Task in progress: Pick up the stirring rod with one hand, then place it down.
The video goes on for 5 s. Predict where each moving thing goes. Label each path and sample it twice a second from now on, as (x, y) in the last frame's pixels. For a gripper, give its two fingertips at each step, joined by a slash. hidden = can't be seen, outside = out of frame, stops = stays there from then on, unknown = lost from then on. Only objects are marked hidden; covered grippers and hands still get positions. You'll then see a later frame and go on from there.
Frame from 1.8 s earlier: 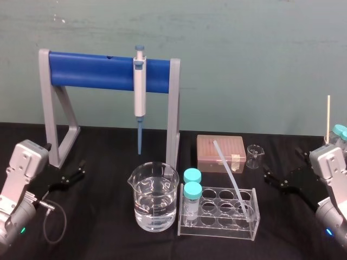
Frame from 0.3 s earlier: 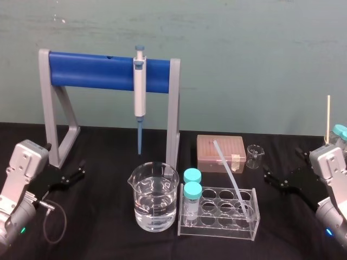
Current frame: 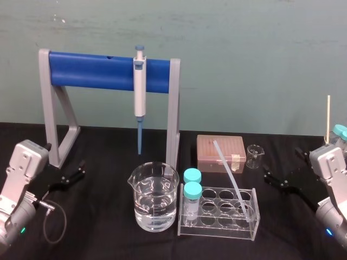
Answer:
robot's right gripper: (265, 164)/(295, 149) (265, 164)/(295, 149) (262, 146)/(295, 128) (232, 151)/(261, 129) (218, 149)/(243, 131) (210, 153)/(232, 137) (205, 161)/(226, 145) (206, 163)/(227, 147) (207, 162)/(226, 147) (212, 158)/(221, 151) (217, 156)/(219, 154)

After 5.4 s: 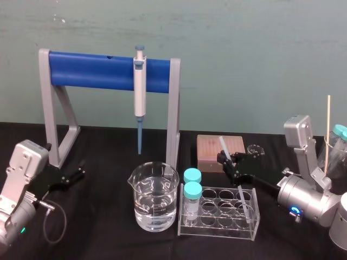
translucent white stirring rod: (236, 179) (235, 159) (241, 138) (255, 129) (264, 138) (265, 143) stops
robot's right gripper: (218, 155)/(220, 153) (222, 134)/(224, 133) (223, 109)/(226, 107) (247, 101)/(250, 99) (255, 114)/(257, 113) stops

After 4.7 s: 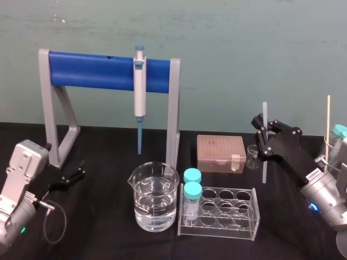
translucent white stirring rod: (265, 143) (265, 143) (265, 143) (265, 143) (264, 143) (253, 144) (244, 148) (239, 157) (242, 161) (241, 165) (240, 169)
robot's right gripper: (255, 117)/(257, 115) (255, 117)/(257, 115) (255, 117)/(257, 115) (255, 117)/(257, 115) (255, 117)/(257, 115) (241, 118)/(244, 116) (232, 123)/(234, 121) (226, 132)/(228, 130) (229, 137)/(231, 135) (230, 139)/(232, 138) (227, 146)/(229, 144)

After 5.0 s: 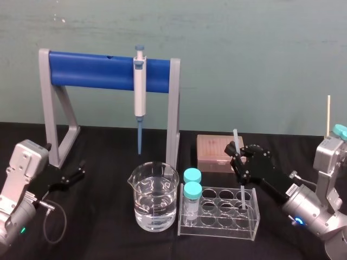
translucent white stirring rod: (240, 169) (240, 174) (239, 177) (237, 177) (233, 179) stops
robot's right gripper: (227, 146)/(229, 144) (223, 152)/(225, 151) (223, 153)/(225, 151) (220, 154)/(226, 149) (214, 157)/(229, 144) (212, 160)/(233, 142) (212, 160)/(233, 142) (211, 149)/(232, 129) (229, 122)/(256, 103) (265, 128)/(293, 118) (270, 162)/(297, 155)

